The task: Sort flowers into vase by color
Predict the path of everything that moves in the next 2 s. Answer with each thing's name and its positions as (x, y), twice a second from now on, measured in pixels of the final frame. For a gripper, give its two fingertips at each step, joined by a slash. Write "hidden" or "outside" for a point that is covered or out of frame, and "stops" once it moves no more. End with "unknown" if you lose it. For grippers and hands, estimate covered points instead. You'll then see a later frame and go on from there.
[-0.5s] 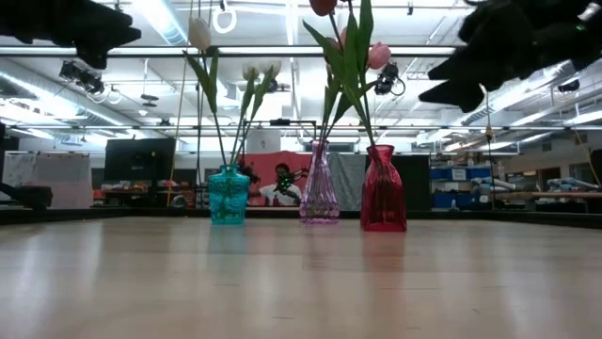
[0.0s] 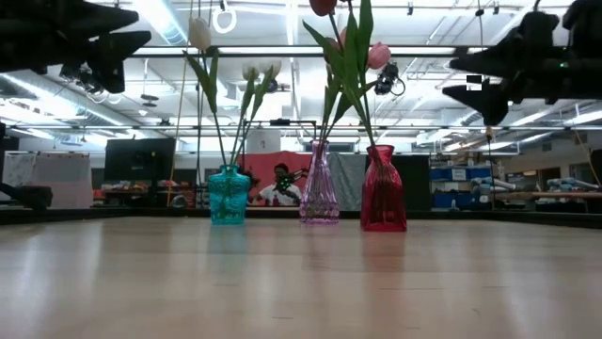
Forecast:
robot's left gripper: (151, 35)/(139, 17) (135, 67)/(115, 50) (135, 84)/(115, 68) stops
robot's right gripper: (449, 66)/(442, 92) (456, 57)/(446, 87) stops

